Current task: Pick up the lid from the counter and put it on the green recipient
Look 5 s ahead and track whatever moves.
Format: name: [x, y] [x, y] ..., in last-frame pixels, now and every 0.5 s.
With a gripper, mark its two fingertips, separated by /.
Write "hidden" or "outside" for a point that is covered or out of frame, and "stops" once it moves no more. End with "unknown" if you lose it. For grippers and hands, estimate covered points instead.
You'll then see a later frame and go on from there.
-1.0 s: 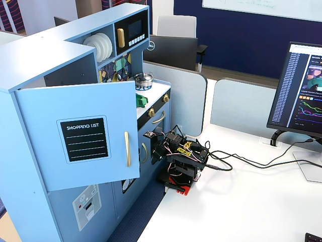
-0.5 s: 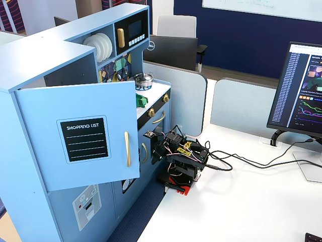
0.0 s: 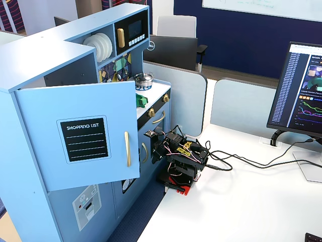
green lid: [136, 100] [136, 100] [136, 100] [136, 100] [136, 100] [136, 100] [132, 98] [122, 92] [113, 86] hidden hidden
black robot gripper: [152, 163]/[153, 163] [149, 139]/[151, 139] [147, 116]/[148, 115] [137, 109]/[146, 106] [137, 107]/[145, 104] [136, 104]/[143, 101] [133, 100]/[139, 97] [126, 95]/[130, 93] [119, 90]/[122, 88] [115, 93]/[118, 90] [115, 94]/[117, 91]

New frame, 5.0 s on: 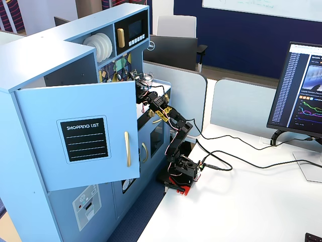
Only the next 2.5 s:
black robot gripper: [115, 94]/[117, 91] [112, 100]/[118, 95] [118, 96]/[125, 91] [127, 103]/[132, 100] [137, 128]/[141, 126] [148, 152]/[150, 152]

